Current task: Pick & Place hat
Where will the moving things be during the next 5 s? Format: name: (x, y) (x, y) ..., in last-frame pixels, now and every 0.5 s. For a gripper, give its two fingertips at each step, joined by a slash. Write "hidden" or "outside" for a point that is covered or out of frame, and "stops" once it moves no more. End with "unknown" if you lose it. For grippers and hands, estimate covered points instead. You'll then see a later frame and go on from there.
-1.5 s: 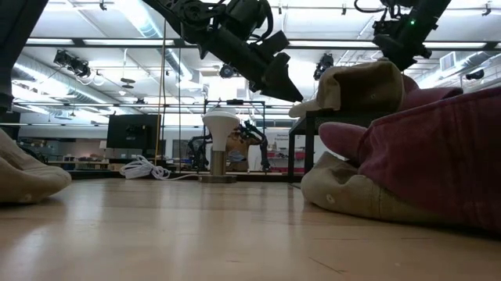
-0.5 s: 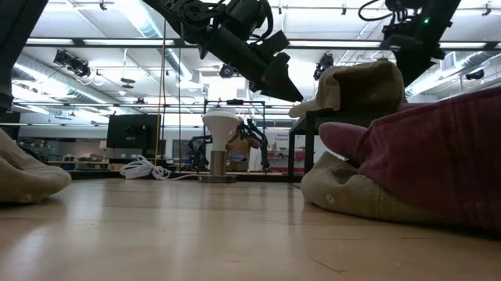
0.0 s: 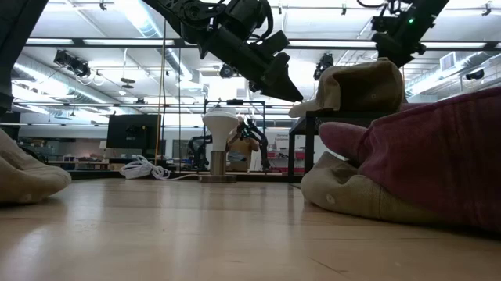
beige baseball cap: (8, 170) (8, 170) (8, 170) (8, 170) (8, 170) (8, 170) (8, 170) (8, 170) (8, 170) (4, 174) (38, 171)
left gripper: (302, 99)/(296, 101) (302, 99)/(296, 101) (302, 99)/(296, 101) (302, 99)/(296, 101) (284, 86)/(277, 91) (205, 76)/(201, 73) (138, 63)/(138, 62) (78, 70)/(83, 69) (29, 147)/(39, 143) (5, 183)/(20, 179) (63, 181)/(74, 178)
right gripper: (386, 76)/(380, 76) (391, 82)/(385, 80) (395, 87)/(391, 85) (399, 91)/(395, 89) (400, 76)/(395, 69) (385, 54)/(379, 46) (364, 40)/(363, 29) (346, 28)/(348, 13) (337, 19)/(343, 3) (337, 15)/(344, 1) (337, 14)/(344, 0)

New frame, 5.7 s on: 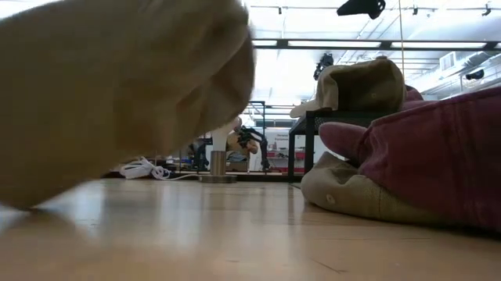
beige baseball cap: (114, 90) (313, 51) (296, 17) (316, 13) (327, 13) (375, 8) (398, 9) (382, 11) (297, 5) hidden (290, 11)
left gripper: (184, 31)/(192, 31) outside outside outside outside outside outside (219, 12)/(214, 9) outside outside (279, 5)/(276, 2)

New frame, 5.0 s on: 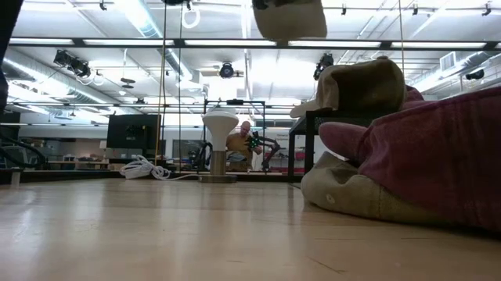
beige baseball cap: (290, 11) (283, 15) (290, 16) (301, 17) (307, 14) (308, 14) (283, 16) (246, 17) (246, 17) (258, 11) (269, 4)
left gripper: (279, 5)/(276, 2) (298, 5)/(294, 2) outside outside outside outside outside outside outside outside outside

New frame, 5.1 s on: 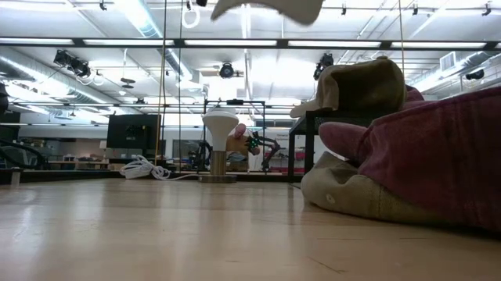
beige baseball cap: (272, 3) hidden (296, 17) (294, 11) (301, 6) (301, 5) (301, 2) (306, 3) (311, 6) (314, 7) (310, 3)
left gripper: outside outside outside (282, 26)/(283, 21) (277, 30)/(275, 16) (282, 18)/(274, 3) (279, 11)/(273, 0) (256, 21)/(258, 6) (267, 32)/(271, 13) (276, 27)/(278, 5) (279, 20)/(280, 1)

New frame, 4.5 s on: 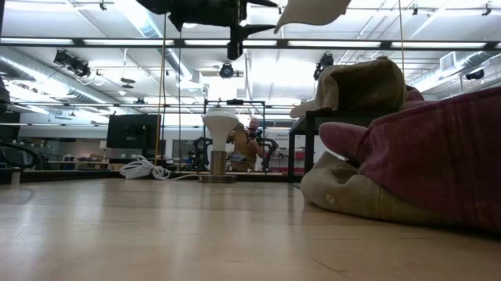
beige baseball cap: (314, 7) (310, 3) hidden hidden (304, 1) (309, 7) (307, 9) (307, 9) (310, 6) stops
left gripper: (276, 27)/(278, 5) (279, 20)/(280, 1) (276, 0)/(277, 0) (280, 0)/(280, 0) (271, 0)/(271, 0) (270, 0)/(270, 0) (270, 0)/(270, 0) (269, 0)/(269, 0) (269, 0)/(269, 0) (267, 0)/(265, 0) (265, 0)/(259, 0)

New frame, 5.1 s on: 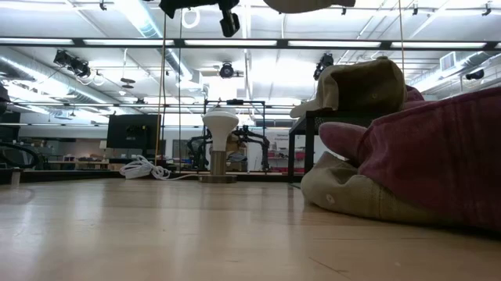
beige baseball cap: (308, 3) (312, 7) (317, 10) (330, 16) (317, 25) (307, 17) (301, 12) (300, 11) stops
left gripper: (265, 0)/(258, 0) (260, 14)/(260, 10) (259, 23)/(262, 17) (271, 15)/(271, 9) (272, 18)/(268, 9) (286, 36)/(282, 26) (287, 35)/(283, 25) (287, 24)/(284, 19) (285, 18)/(283, 13) stops

